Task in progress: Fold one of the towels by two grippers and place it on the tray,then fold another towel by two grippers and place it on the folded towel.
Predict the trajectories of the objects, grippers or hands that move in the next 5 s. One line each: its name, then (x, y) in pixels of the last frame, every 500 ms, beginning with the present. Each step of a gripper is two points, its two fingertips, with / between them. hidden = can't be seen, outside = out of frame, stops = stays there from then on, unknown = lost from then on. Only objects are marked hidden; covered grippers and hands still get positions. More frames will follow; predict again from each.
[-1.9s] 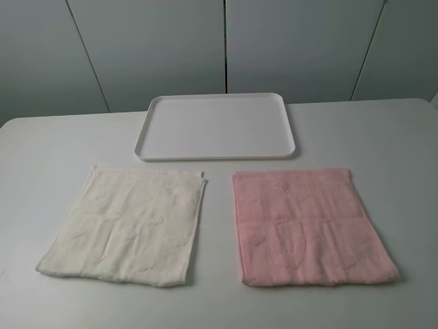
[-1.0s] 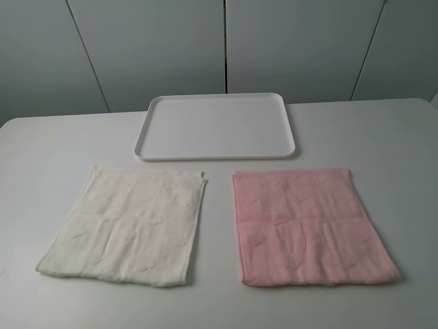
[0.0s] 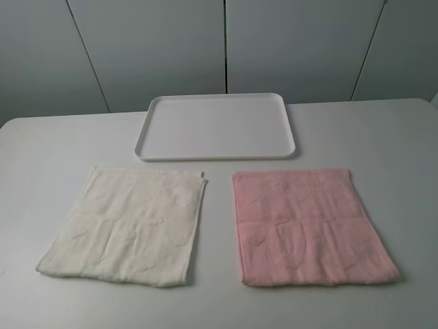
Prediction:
left gripper: outside outside (28, 117)/(0, 126) (145, 159)/(105, 159) (221, 218)/(204, 248) (253, 254)/(246, 294) (254, 269)/(250, 305) (253, 273)/(250, 307) stops
right gripper: outside outside (413, 110)/(437, 117) (374, 109)/(421, 105) (409, 145)/(433, 149) (425, 176)/(437, 184) (428, 203)/(437, 210) (416, 211)/(431, 249) (399, 218)/(421, 286) (385, 237)/(411, 304) (374, 254)/(402, 316)

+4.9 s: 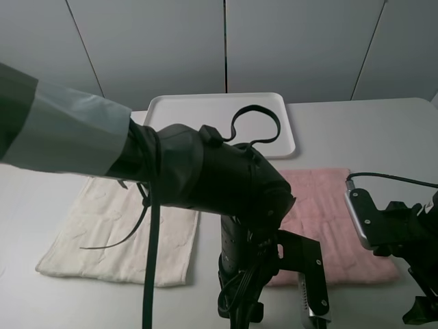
pink towel: (308, 228) (308, 228) (308, 228) (308, 225) (310, 224) (314, 225) (314, 203) (311, 190) stops
left gripper: (253, 273)/(250, 306) (253, 273)/(250, 306) (253, 273)/(250, 305) (254, 272)/(252, 294) (255, 269)/(254, 276) (260, 267)/(259, 274) (266, 212)/(263, 218) (259, 173)/(256, 179) (259, 160)/(255, 166) (265, 164)/(247, 176) (262, 160)/(227, 148)
right gripper: (374, 254)/(404, 319) (372, 257)/(392, 299) (372, 258)/(381, 278) (373, 258)/(376, 267) (373, 258)/(376, 267) (377, 261)/(380, 270) (375, 220)/(377, 228) (368, 188)/(370, 194) (358, 172)/(360, 179) (346, 161)/(357, 180) (343, 161)/(385, 165)

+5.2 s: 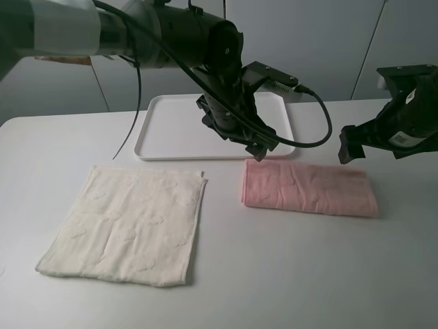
left gripper: (260, 158)/(219, 134) (252, 173)/(213, 162) (248, 186)/(210, 174) (245, 187)/(213, 175) stops
right gripper: (343, 162)/(397, 157) (347, 185)/(402, 183) (341, 192)/(395, 192) (342, 190)/(396, 188) (344, 180)/(397, 178) (358, 179)/(412, 179) (356, 186)/(410, 185) (354, 194)/(403, 194) (351, 197)/(397, 200) (352, 199)/(390, 202) (353, 199)/(372, 199)

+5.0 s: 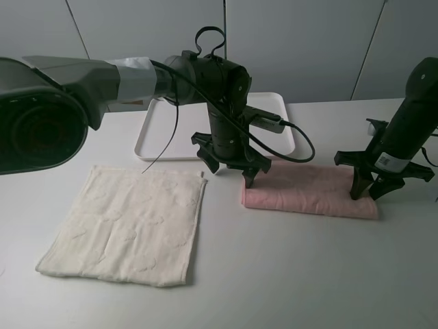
pink towel: (308, 189) (304, 189) (303, 189) (304, 185) (292, 183) (274, 182) (267, 184) (266, 183) (265, 181) stops
left gripper: (248, 188)/(214, 173) (246, 188)/(213, 173) (245, 188)/(211, 173) (245, 188)/(211, 173) (244, 189)/(211, 174) (243, 190)/(209, 175) (240, 188)/(206, 177) (242, 181)/(208, 170) (242, 151)/(207, 142) (233, 134)/(199, 128) (230, 131)/(197, 127)
right gripper: (354, 199)/(373, 199) (349, 199)/(360, 197) (348, 199)/(359, 197) (348, 182)/(360, 180) (322, 171)/(334, 171) (284, 165)/(295, 167) (273, 170)/(284, 174) (271, 167)/(282, 172) (264, 156)/(272, 166) (265, 144)/(277, 161) (278, 157)/(297, 176)

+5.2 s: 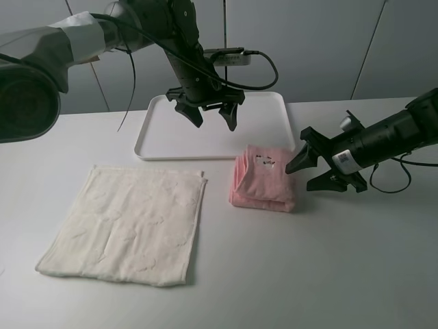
pink towel: (264, 180) (262, 180) (256, 167) (242, 118) (221, 66) (208, 89) (220, 122) stops
left gripper: (232, 131)/(199, 127) (232, 134)/(199, 130) (222, 118)/(191, 119) (196, 88)/(167, 95) (170, 79)/(144, 88) (164, 80)/(137, 88) (164, 82)/(136, 88) (158, 74)/(130, 81) (112, 88)/(77, 80) (64, 139)/(44, 155) (48, 209)/(30, 249)
right gripper: (286, 170)/(307, 187) (277, 180)/(295, 191) (268, 167)/(284, 172) (253, 111)/(270, 117) (233, 56)/(249, 63) (218, 84)/(233, 89) (223, 114)/(243, 124) (239, 85)/(273, 92) (249, 89)/(286, 87) (232, 161)/(259, 150) (195, 220)/(210, 221)

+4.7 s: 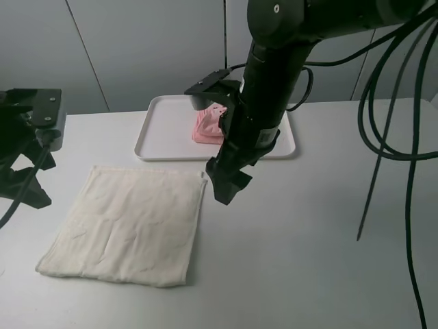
left gripper: (53, 164)/(47, 205) (44, 234)/(20, 274) (45, 257)/(22, 291) (47, 263)/(31, 291) stops
right gripper: (222, 202)/(242, 185) (180, 231)/(192, 241) (168, 250)/(175, 275) (168, 254)/(173, 282) (172, 259)/(177, 288) (174, 262)/(178, 292) (171, 270)/(175, 304) (173, 273)/(177, 307) (178, 274)/(182, 306) (176, 273)/(179, 305) (174, 273)/(177, 305)

